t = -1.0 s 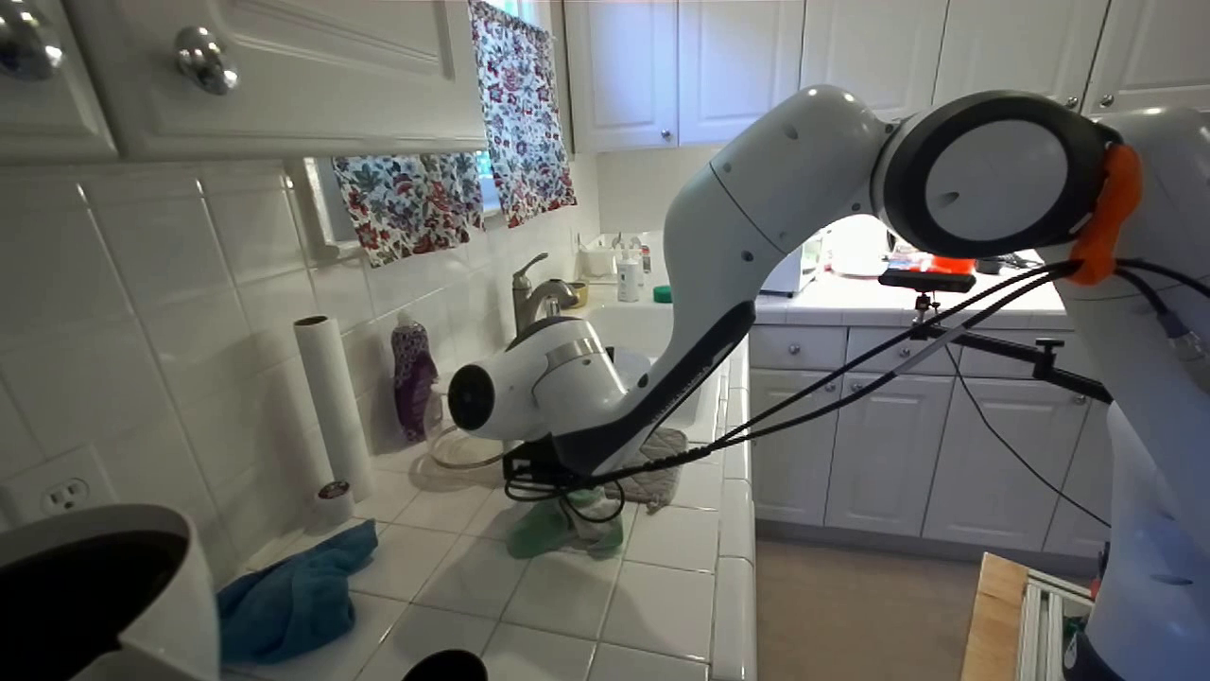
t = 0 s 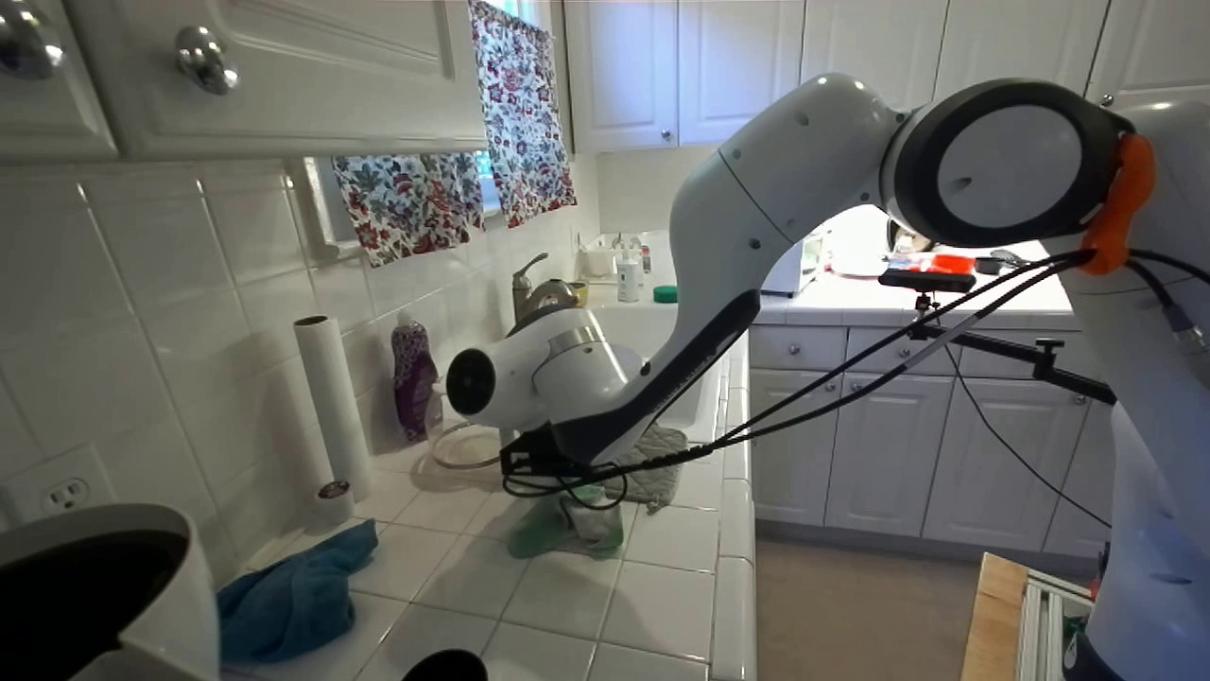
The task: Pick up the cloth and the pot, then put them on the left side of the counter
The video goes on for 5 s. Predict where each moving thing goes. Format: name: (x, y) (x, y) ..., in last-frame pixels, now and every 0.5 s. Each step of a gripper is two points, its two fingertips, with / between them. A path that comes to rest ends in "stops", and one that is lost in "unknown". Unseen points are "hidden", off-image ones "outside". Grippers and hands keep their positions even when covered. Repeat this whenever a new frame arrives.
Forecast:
gripper: (597, 410)/(577, 411) (576, 425)/(555, 426) (579, 454)/(556, 456) (608, 464)/(585, 462) (622, 466)/(600, 462) (622, 435)/(600, 430) (621, 432)/(600, 428) (614, 427)/(592, 425) (613, 445)/(589, 445) (619, 459)/(596, 459) (622, 464)/(588, 464)

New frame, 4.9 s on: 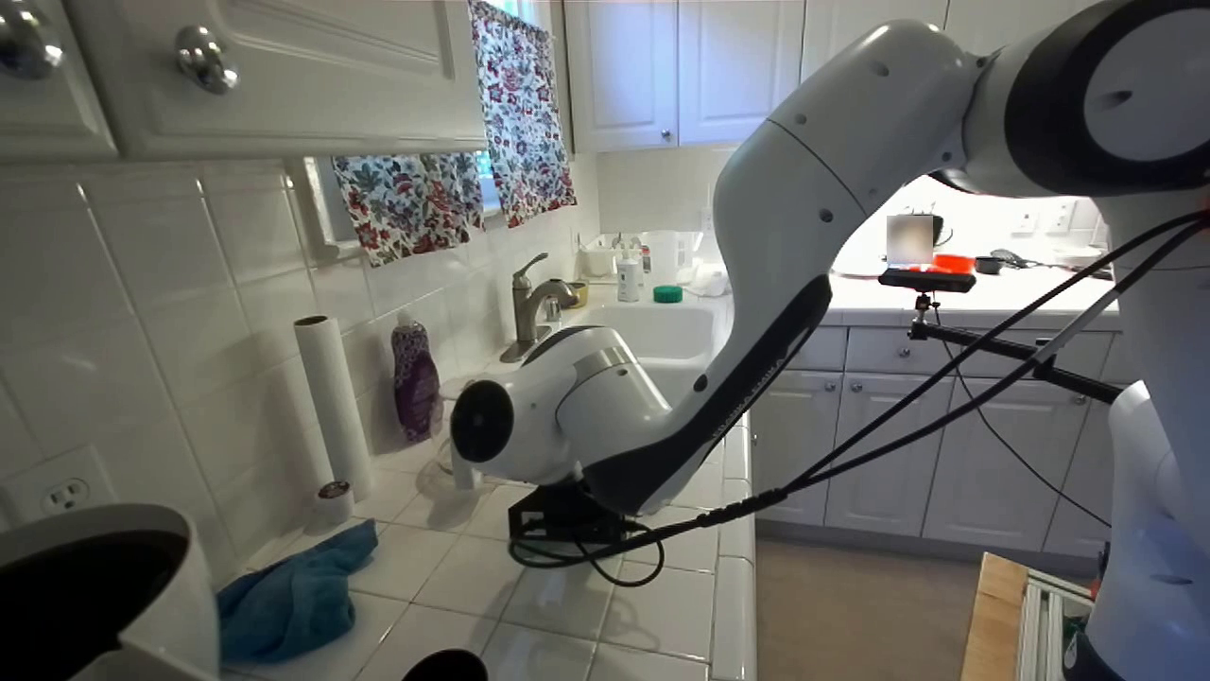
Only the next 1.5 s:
gripper: (620, 464)/(593, 464) (629, 462)/(575, 461) (635, 448)/(578, 444) (671, 414)/(610, 413)

